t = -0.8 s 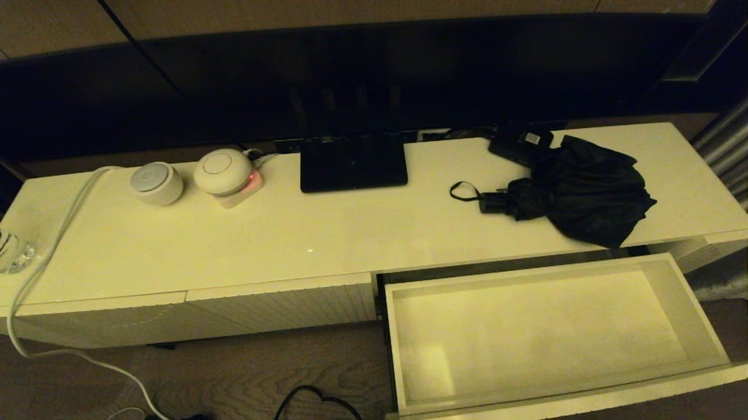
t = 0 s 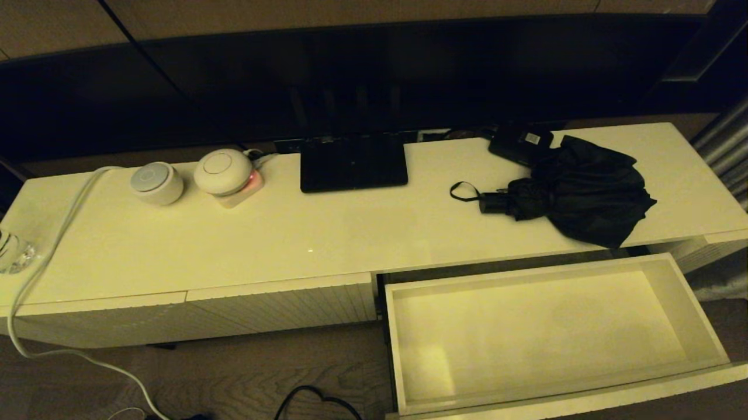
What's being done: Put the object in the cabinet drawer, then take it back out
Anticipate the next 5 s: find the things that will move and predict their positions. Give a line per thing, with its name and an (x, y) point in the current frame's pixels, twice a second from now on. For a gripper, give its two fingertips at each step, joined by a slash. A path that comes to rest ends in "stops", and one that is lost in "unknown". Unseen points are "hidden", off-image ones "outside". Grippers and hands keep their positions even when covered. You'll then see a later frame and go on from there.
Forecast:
white cabinet drawer: (552, 337) (552, 337) (552, 337) (548, 327) (541, 303) (535, 285) (528, 260) (523, 244) (521, 238) stops
robot's right gripper: outside outside outside (592, 409)/(592, 407) (590, 364)/(590, 363) (572, 335)/(572, 334) (556, 299)/(557, 298) (550, 283)/(551, 282) (549, 278)/(550, 277) (589, 308)/(589, 306) (698, 372)/(699, 371)

